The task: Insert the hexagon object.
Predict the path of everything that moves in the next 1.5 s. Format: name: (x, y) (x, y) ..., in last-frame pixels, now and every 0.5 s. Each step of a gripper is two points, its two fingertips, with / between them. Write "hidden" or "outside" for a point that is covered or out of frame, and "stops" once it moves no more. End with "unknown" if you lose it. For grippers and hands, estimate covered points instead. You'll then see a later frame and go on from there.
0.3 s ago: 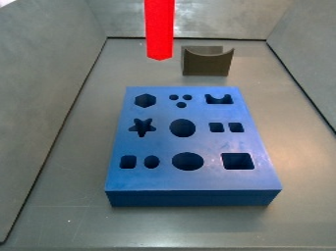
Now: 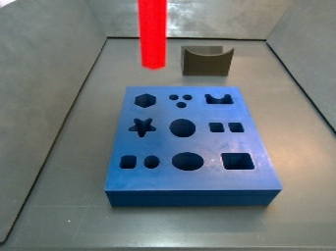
red hexagonal peg: (152, 17) (143, 39) (140, 57) (142, 76)
robot gripper: outside (122, 34)/(152, 33) (124, 43)/(153, 42) (127, 64)/(154, 62)

